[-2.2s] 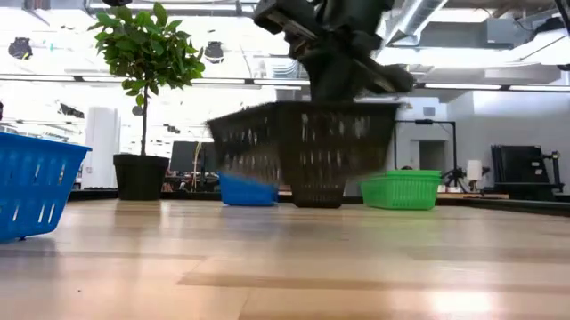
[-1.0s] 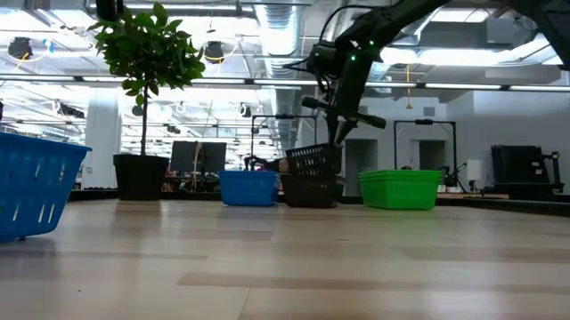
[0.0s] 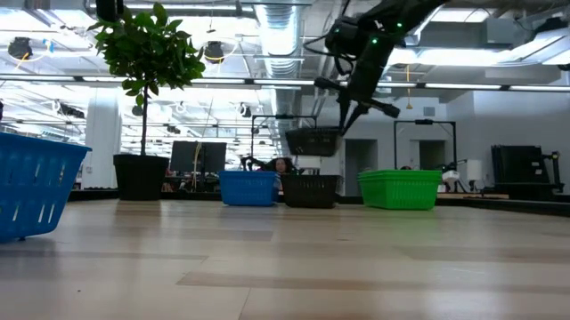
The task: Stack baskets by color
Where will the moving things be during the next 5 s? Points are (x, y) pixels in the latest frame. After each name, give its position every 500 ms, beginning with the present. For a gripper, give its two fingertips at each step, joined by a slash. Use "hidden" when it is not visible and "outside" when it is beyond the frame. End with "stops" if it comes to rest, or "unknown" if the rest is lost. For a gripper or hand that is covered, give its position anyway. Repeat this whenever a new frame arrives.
black plastic basket: (313, 142) (313, 158) (313, 162) (311, 176) (308, 188) (308, 188) (309, 188) (311, 188) stops
blue plastic basket: (11, 186) (11, 186) (11, 186) (11, 186) (11, 186) (11, 186) (11, 186) (11, 186) (11, 186) (11, 186) (36, 186)
right gripper: (339, 135)/(342, 136) (339, 151)/(342, 152) (340, 153)/(343, 154) (339, 164)/(346, 166) (332, 164)/(343, 168) (311, 138)/(321, 144) (313, 171)/(320, 174) (325, 167)/(332, 169) (332, 100)/(341, 106) (352, 40)/(362, 53) (375, 24)/(385, 42)

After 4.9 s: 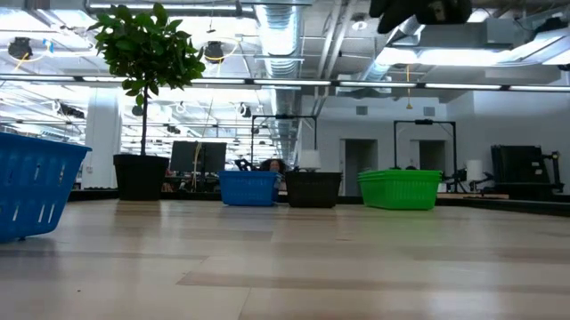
blue plastic basket: (11, 186) (136, 189) (261, 193) (337, 195) (340, 194) (347, 190) (313, 177) (278, 163) (251, 153) (256, 156) (255, 170)
left gripper: outside outside outside (276, 164)/(269, 168) (261, 140)/(255, 147) (219, 12)/(223, 36) (189, 9)/(192, 26) (158, 5)/(162, 17) (134, 3)/(137, 9) stops
right gripper: (372, 17)/(380, 33) (388, 54)/(405, 77) (404, 92)/(430, 121) (412, 138)/(446, 168) (402, 182)/(438, 202) (372, 169)/(379, 171) (338, 161)/(343, 163) (304, 153)/(308, 155) (278, 147)/(280, 149) (281, 148)/(283, 151) (276, 133)/(285, 137)

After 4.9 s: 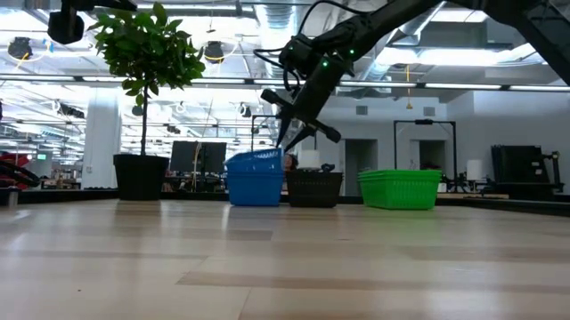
blue plastic basket: (255, 167) (255, 182) stops
left gripper: (134, 3)/(137, 9) (133, 12)/(136, 18) (136, 6)/(138, 12) outside (143, 2)/(145, 7) (141, 47)/(142, 51) (142, 82)/(142, 86) (147, 89)/(147, 92) stops
right gripper: (276, 148)/(284, 152) (274, 73)/(286, 79) (352, 17)/(358, 24) (385, 1)/(387, 6) (435, 0)/(433, 13) (455, 28)/(446, 42) (451, 63)/(444, 74) (447, 80)/(443, 87) (444, 84)/(443, 88) stops

